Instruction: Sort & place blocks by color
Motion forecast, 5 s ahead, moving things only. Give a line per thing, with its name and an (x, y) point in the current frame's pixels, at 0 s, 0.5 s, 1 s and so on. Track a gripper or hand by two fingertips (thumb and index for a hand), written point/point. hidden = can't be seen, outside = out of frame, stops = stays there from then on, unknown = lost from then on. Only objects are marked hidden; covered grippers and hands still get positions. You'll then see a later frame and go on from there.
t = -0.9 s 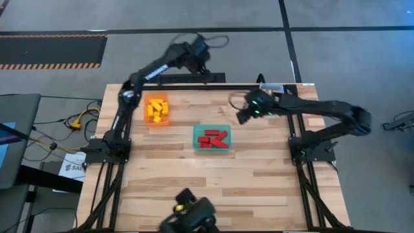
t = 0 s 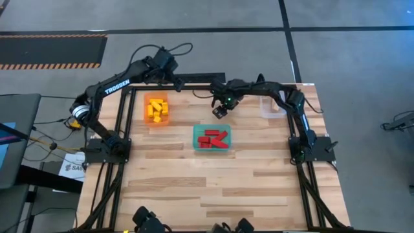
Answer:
human hand: outside outside outside outside outside outside outside outside (413, 56)/(406, 59) (387, 14)/(370, 22) outside
robot's left gripper: (172, 76)/(181, 82) (176, 71)/(185, 77) (177, 73)/(186, 79) (182, 75)/(190, 81) (186, 73)/(194, 79) (199, 74)/(204, 81) (186, 68)/(192, 77) (171, 84)/(175, 91) (165, 102)/(166, 108) (155, 110)/(156, 110) (156, 113)/(156, 113)
robot's right gripper: (222, 114)/(229, 109) (223, 113)/(228, 109) (234, 103)/(240, 98) (269, 103)/(276, 99) (268, 101)/(278, 98) (244, 94)/(253, 90) (227, 110)/(231, 101) (238, 119)/(239, 109) (243, 124)/(244, 114) (254, 123)/(254, 119) (259, 126)/(259, 126)

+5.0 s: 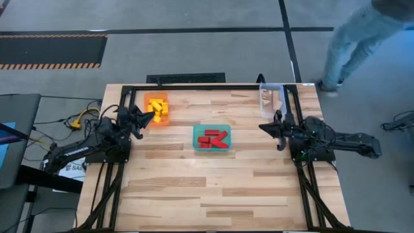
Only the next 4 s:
robot's left gripper: (156, 113)/(156, 113) (160, 120)/(160, 120) stops

